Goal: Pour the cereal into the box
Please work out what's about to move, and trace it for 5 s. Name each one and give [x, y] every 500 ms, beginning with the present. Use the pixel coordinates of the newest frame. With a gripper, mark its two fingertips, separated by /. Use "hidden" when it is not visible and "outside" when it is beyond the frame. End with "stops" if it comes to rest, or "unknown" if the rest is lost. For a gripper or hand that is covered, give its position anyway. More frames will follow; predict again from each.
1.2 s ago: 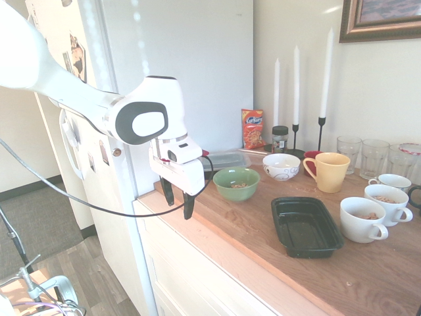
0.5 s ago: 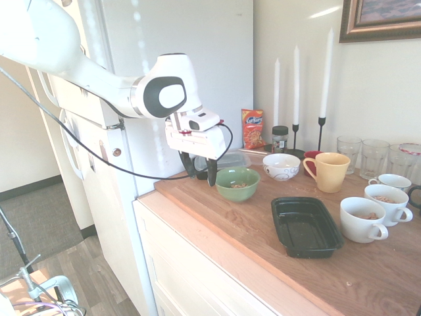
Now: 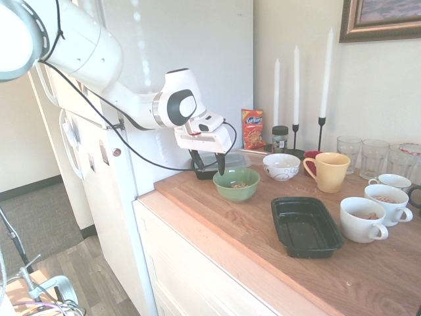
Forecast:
green bowl: [236, 184] [236, 184] [236, 184] [236, 184] [239, 184] [241, 176] [251, 170] [270, 178] [279, 187] [282, 192] [283, 187]
ring-shaped cereal: [239, 188] [239, 188] [239, 188] [240, 188] [241, 188] [240, 180] [247, 177] [268, 185] [279, 195] [289, 210] [298, 226]
gripper: [222, 172]/[204, 169] [231, 185]/[214, 181] [233, 189]/[216, 184] [232, 189]/[220, 185] [229, 186]/[224, 184] [227, 171]/[224, 170] [231, 160]/[229, 159] [257, 163]/[255, 161] [267, 170]/[266, 168] [272, 168]/[271, 165] [277, 166]/[276, 163]

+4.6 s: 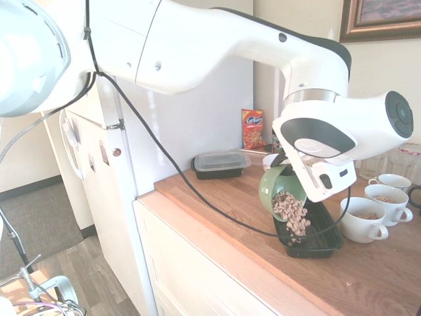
green bowl: [282, 193] [284, 186] [282, 189] [284, 191] [291, 196] [291, 197] [264, 185] [237, 172] [235, 177] [234, 181] [232, 186]
ring-shaped cereal: [291, 214] [299, 228] [301, 232] stops
gripper: [274, 171]/[273, 168] [278, 164]/[277, 161] [278, 167]/[277, 164] [280, 169]/[279, 165] [289, 175]/[287, 172] [282, 182]/[280, 180] [258, 171]/[256, 170] [226, 169]/[225, 169] [225, 181]/[223, 182] [224, 185]/[222, 185] [221, 186]/[216, 186]

